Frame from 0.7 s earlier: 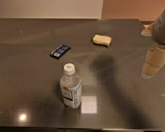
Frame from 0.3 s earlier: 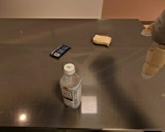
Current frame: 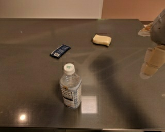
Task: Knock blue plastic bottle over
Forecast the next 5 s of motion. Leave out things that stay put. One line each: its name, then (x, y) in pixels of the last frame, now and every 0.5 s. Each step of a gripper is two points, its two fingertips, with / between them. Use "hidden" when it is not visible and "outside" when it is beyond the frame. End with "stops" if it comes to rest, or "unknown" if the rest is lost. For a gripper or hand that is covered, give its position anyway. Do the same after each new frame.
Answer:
clear plastic bottle with white cap: (71, 87) (71, 87) (71, 87) (71, 87) (71, 87) (71, 87) (71, 87) (71, 87) (71, 85) (74, 81) (85, 72)
robot gripper: (139, 34)/(143, 77) (124, 38)/(134, 83) (110, 43)/(123, 91) (96, 49)/(112, 99) (84, 53)/(101, 105) (75, 57)/(92, 110) (70, 58)/(87, 111) (65, 60)/(78, 108) (65, 65)/(71, 97) (69, 65)/(72, 86) (78, 60)/(81, 78)

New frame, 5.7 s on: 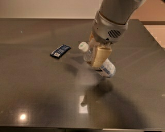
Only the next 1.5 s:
clear plastic bottle with white cap: (98, 61) (102, 63) (106, 65) (109, 67)
robot gripper: (90, 53)/(94, 67) (95, 58)/(98, 70) (99, 63)/(102, 73) (102, 66)/(105, 75)

